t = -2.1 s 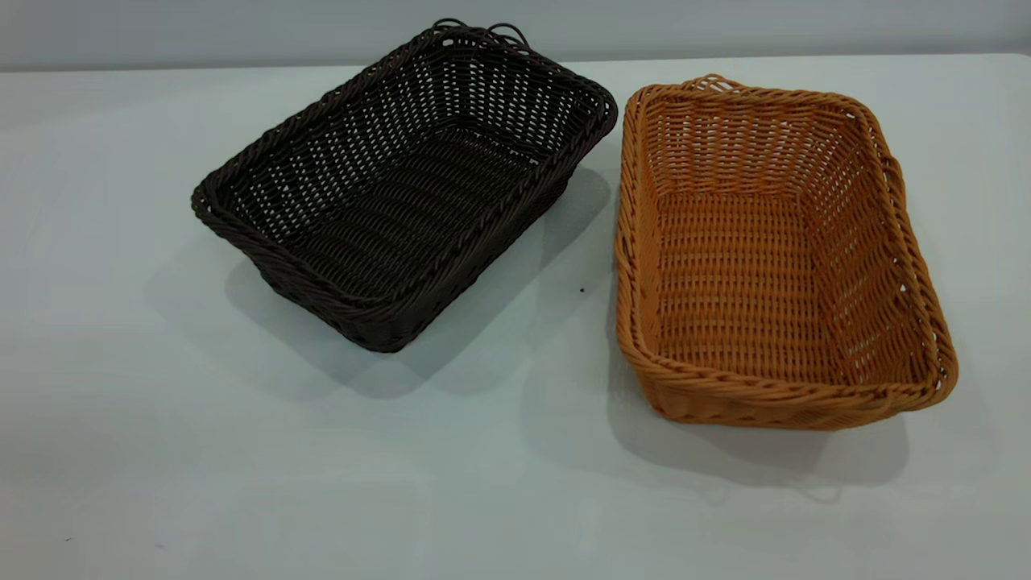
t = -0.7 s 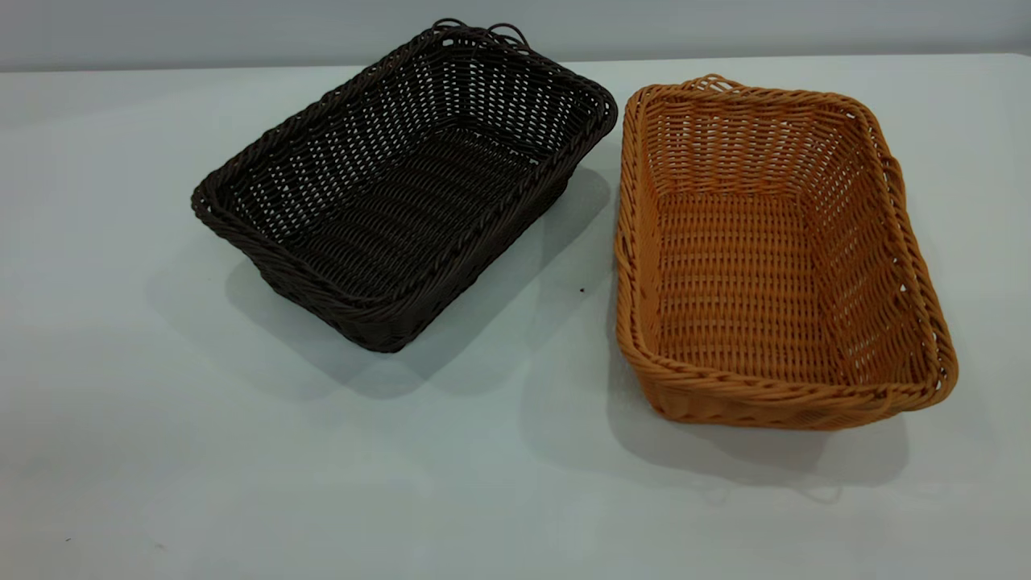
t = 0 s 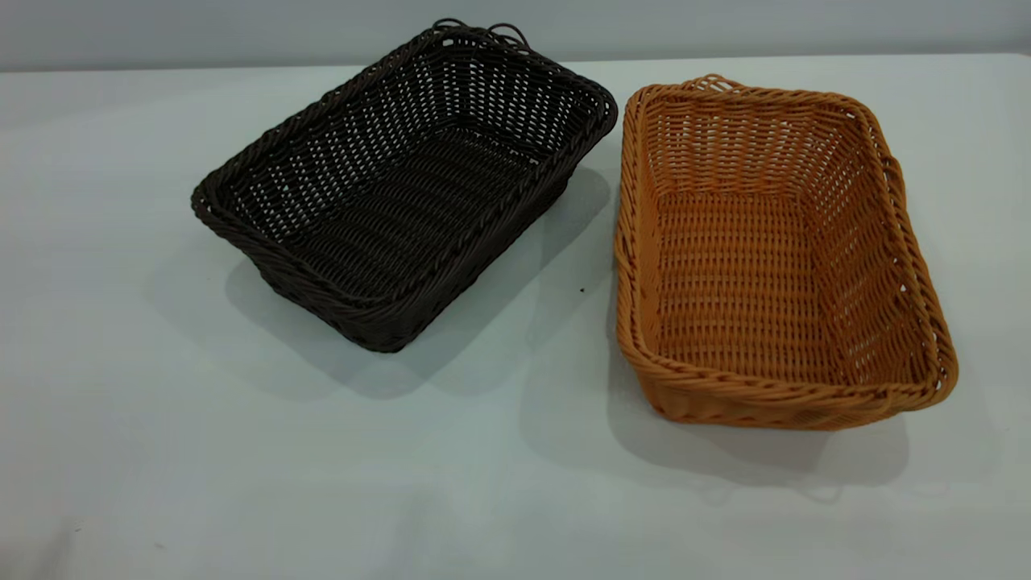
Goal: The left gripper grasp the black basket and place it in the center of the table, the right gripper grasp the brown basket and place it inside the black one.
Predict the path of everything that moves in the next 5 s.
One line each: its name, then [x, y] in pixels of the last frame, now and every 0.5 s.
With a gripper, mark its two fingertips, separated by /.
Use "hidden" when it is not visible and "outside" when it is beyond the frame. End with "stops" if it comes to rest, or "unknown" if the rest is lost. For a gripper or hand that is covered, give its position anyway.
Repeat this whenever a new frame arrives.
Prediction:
black wicker basket: [406, 188] [406, 188] [406, 188] [406, 188] [394, 163] [348, 68] [330, 61] [297, 103] [300, 109] stops
brown wicker basket: [773, 258] [773, 258] [773, 258] [773, 258] [773, 258] [773, 251] [767, 195] [737, 165] [749, 178] stops
robot's left gripper: outside outside [249, 4]/[297, 23] [328, 71]/[370, 91] [348, 129]/[364, 137] outside outside outside outside stops
robot's right gripper: outside outside outside outside [784, 277]/[867, 342] [721, 383]/[783, 458] [729, 365]/[747, 384] [939, 245]/[941, 247] [928, 166]/[951, 193] [936, 132]/[991, 177] [933, 203]/[989, 243]

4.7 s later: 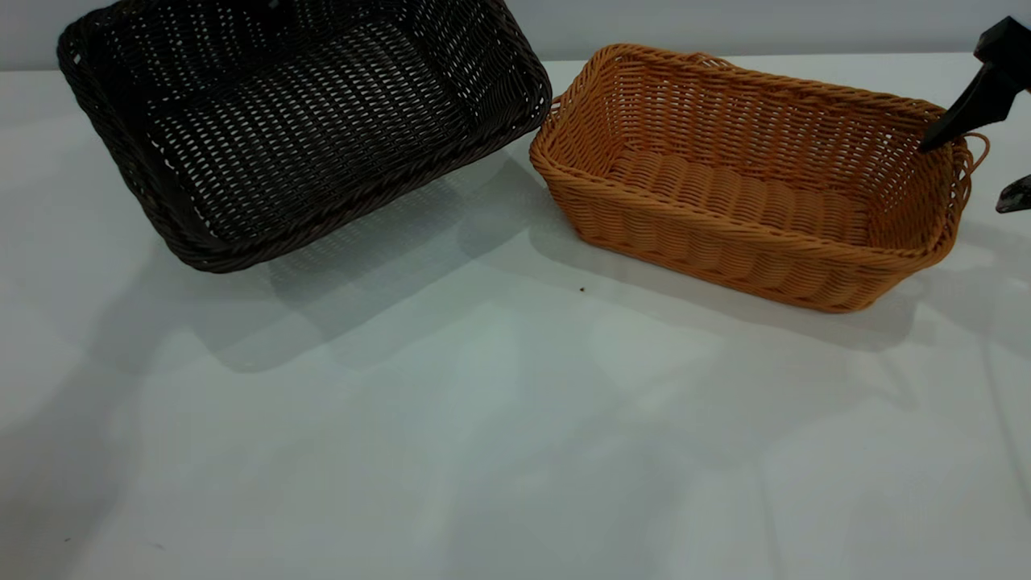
black wicker basket: [301, 111] [301, 111] [293, 134] [403, 229] [438, 268] [449, 280] stops
brown wicker basket: [752, 179] [752, 179] [839, 42] [805, 12] [805, 3] [692, 24] [502, 131] [434, 186] [430, 197] [442, 218] [449, 227]
robot's left gripper: outside/[282, 4] outside/[282, 4] [282, 21]/[286, 26] [444, 125]/[443, 132] [474, 145]/[472, 170] outside/[363, 3] outside outside outside outside outside
robot's right gripper: [947, 144]/[1004, 186] [926, 203]/[976, 239] [1024, 33]/[1029, 39] outside outside outside [702, 46]/[709, 52] [671, 101]/[678, 106] [652, 129]/[661, 135] [626, 114]/[686, 155] outside

